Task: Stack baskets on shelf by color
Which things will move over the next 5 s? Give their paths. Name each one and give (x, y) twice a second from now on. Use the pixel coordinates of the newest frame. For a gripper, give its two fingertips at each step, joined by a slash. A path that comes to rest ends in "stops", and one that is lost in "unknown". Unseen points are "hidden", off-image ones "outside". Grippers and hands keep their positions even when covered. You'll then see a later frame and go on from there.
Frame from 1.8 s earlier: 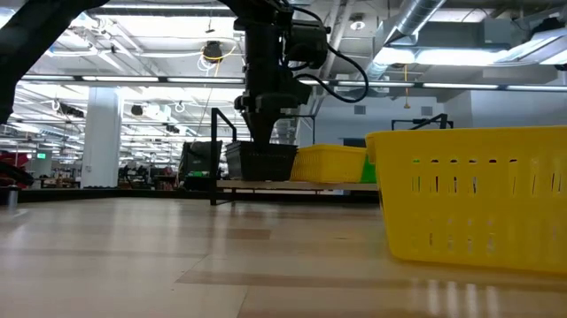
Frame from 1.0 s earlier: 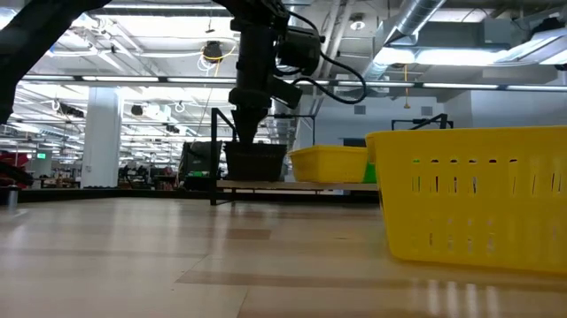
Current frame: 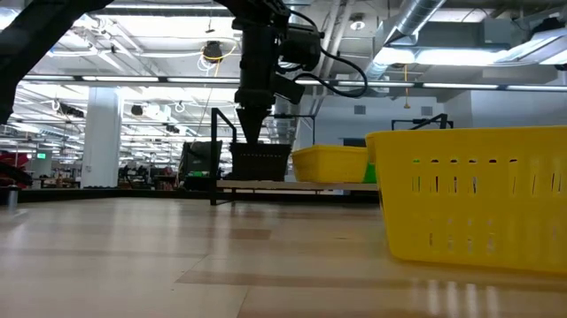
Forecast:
robot's left gripper: (252, 147)/(251, 148) (272, 95)/(274, 95) outside outside outside stops
robot's right gripper: outside outside (368, 15)/(367, 18) (346, 105)/(341, 112) (350, 133)/(342, 134) (344, 141)/(338, 142) (343, 139)/(337, 141) (341, 147)/(335, 149) (340, 151)/(335, 152) (346, 161)/(340, 162) (339, 162)/(338, 162)

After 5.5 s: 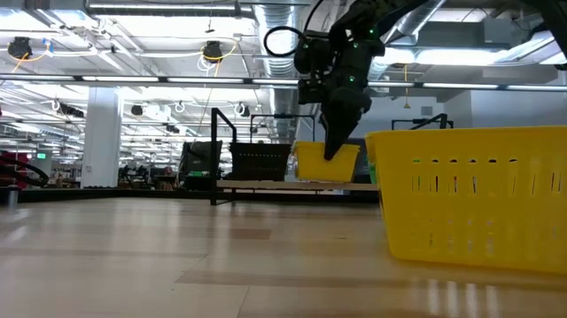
robot's right gripper: (329, 158)/(328, 158) (332, 160)/(330, 160) (326, 149)/(323, 151) (380, 127)/(376, 132) (403, 116)/(401, 123) (424, 77)/(426, 85) (411, 114)/(412, 121) (403, 141)/(401, 145) (400, 149)/(398, 153) (407, 163)/(405, 165) (403, 163)/(403, 164)

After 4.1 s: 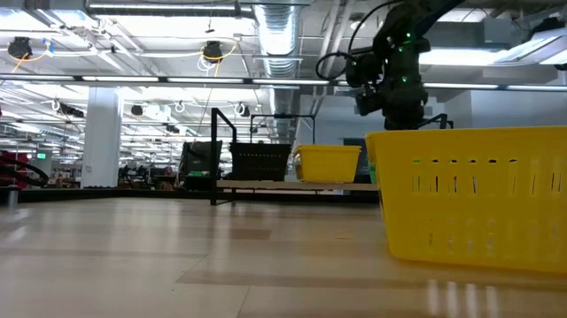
robot's left gripper: outside outside outside outside outside outside outside (294, 17)/(297, 5) (352, 84)/(352, 79) (393, 118)/(390, 112) (411, 118)/(409, 109)
robot's right gripper: (404, 155)/(402, 159) (407, 163)/(406, 165) (403, 163)/(403, 164) (403, 163)/(402, 163) (402, 163)/(400, 164) (399, 156)/(392, 156) (384, 61)/(381, 67) outside outside outside outside

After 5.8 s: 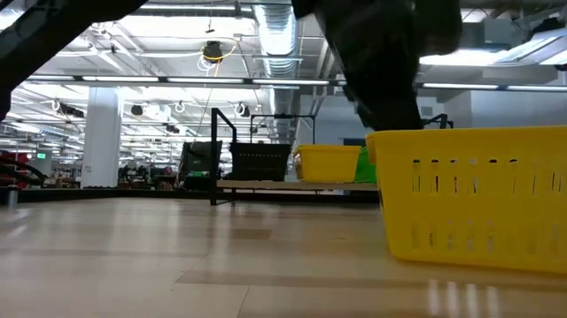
yellow plastic basket: (485, 198) (482, 201) (423, 101) (334, 31) (330, 91) (331, 122) (329, 130) (330, 136) (330, 143) (333, 155) (333, 159)
robot's left gripper: (417, 162)/(418, 157) (412, 199)/(414, 200) (370, 70)/(370, 70) (308, 26)/(308, 26) (311, 87)/(311, 87) (313, 120)/(313, 120) (310, 120)/(310, 120) (308, 121)/(308, 121) (312, 132)/(312, 132) (315, 142)/(315, 142) (313, 139)/(315, 138)

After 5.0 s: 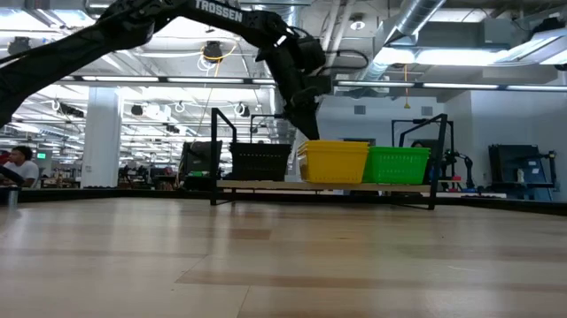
robot's left gripper: (313, 139)/(315, 138) (301, 16)/(306, 11) outside outside outside outside outside outside outside outside outside
robot's right gripper: outside outside outside outside outside outside outside outside outside (481, 28)/(482, 29) outside

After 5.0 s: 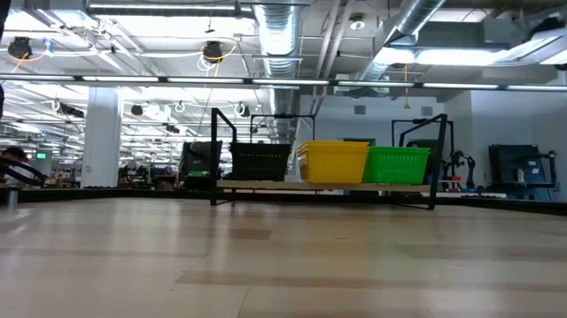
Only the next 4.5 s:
green plastic basket: (394, 165) (394, 165) (394, 165) (394, 165) (392, 164) (387, 165) (385, 164) (383, 164) stops
green plastic basket: hidden (413, 2) (399, 60) (391, 108) (385, 140) (382, 146) (383, 149) (383, 151) stops
robot's right gripper: outside (390, 5)/(390, 5) (371, 71)/(371, 71) (361, 117)/(361, 117) (356, 142)/(356, 142) (354, 147)/(354, 147) (362, 162)/(362, 162) (354, 162)/(353, 164) (354, 136)/(352, 139) (351, 132)/(350, 135)

